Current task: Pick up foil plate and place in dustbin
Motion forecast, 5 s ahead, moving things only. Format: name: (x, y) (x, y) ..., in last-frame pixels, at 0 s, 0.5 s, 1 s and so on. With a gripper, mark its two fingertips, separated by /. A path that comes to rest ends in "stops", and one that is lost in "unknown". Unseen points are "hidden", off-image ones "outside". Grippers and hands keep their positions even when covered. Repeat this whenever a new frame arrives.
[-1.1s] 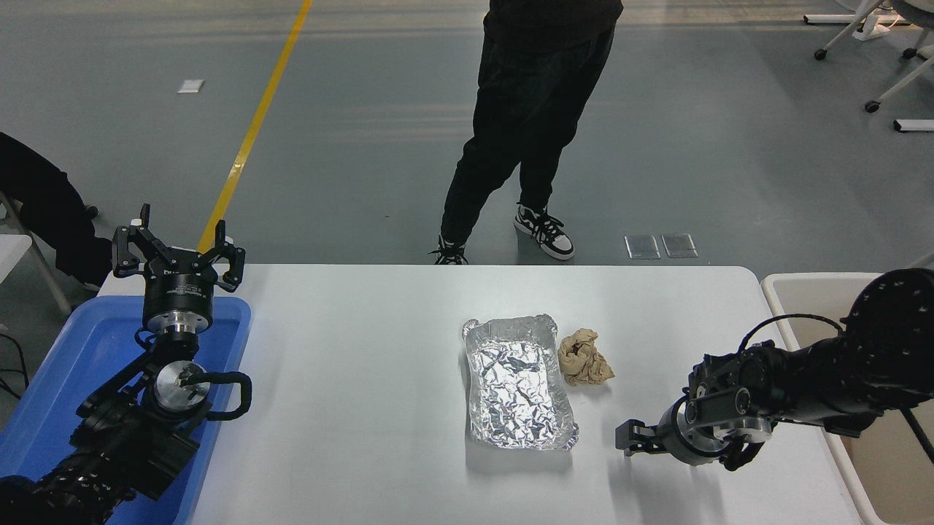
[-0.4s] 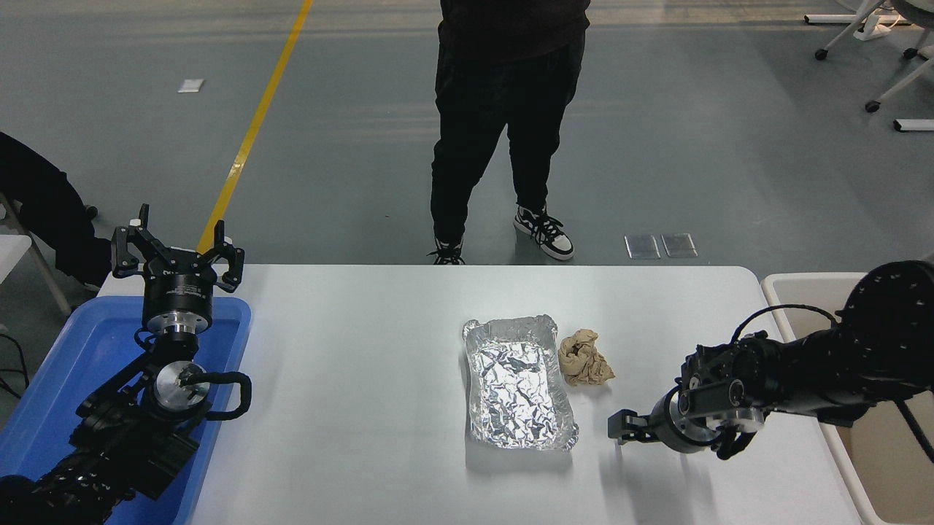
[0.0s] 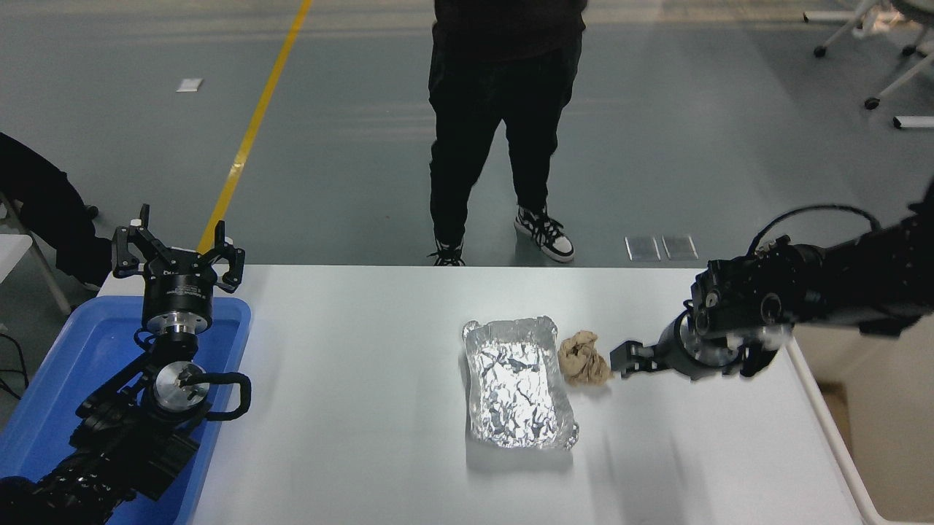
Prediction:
silver foil tray: (518, 384) (518, 384) (518, 384) (518, 384) (518, 384) (518, 384) (518, 384) (518, 384) (520, 384) (506, 377) (486, 327)
robot's right gripper: (629, 380)/(691, 385) (580, 292)/(651, 293) (522, 276)/(599, 270) (526, 225)/(602, 221) (515, 276)/(582, 270) (538, 342)/(593, 339) (543, 369)/(595, 371) (547, 380)/(588, 384) (558, 384)/(581, 388) (558, 383)/(558, 383) (532, 348)/(532, 348)

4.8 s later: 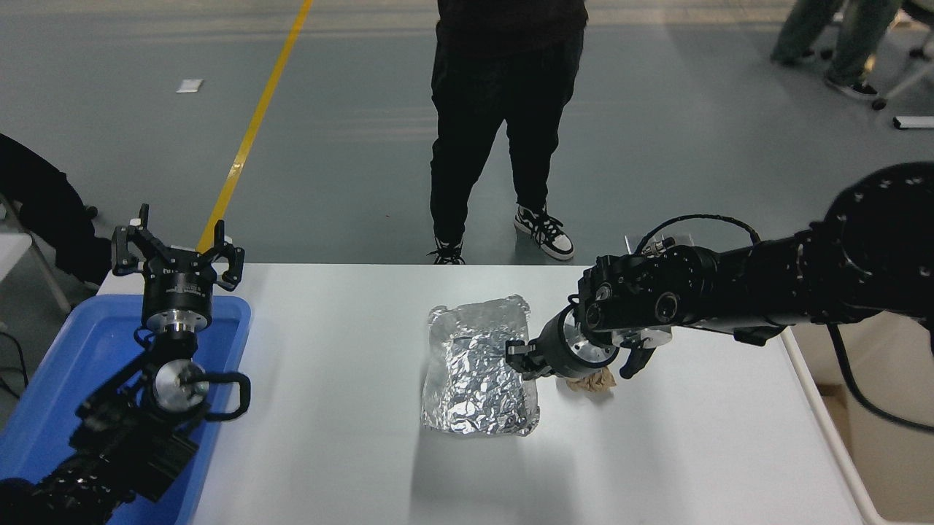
silver foil tray: (480, 367) (495, 258) (617, 201) (816, 214) (930, 307) (922, 382) (894, 437) hidden hidden hidden hidden
robot's right gripper: (533, 373)/(533, 373) (553, 266)/(553, 266) (638, 194)/(638, 194) (915, 195)/(915, 195) outside outside (917, 416)/outside (906, 354)/outside (803, 269)/(882, 269) (654, 290)/(730, 290) (601, 304)/(678, 304)

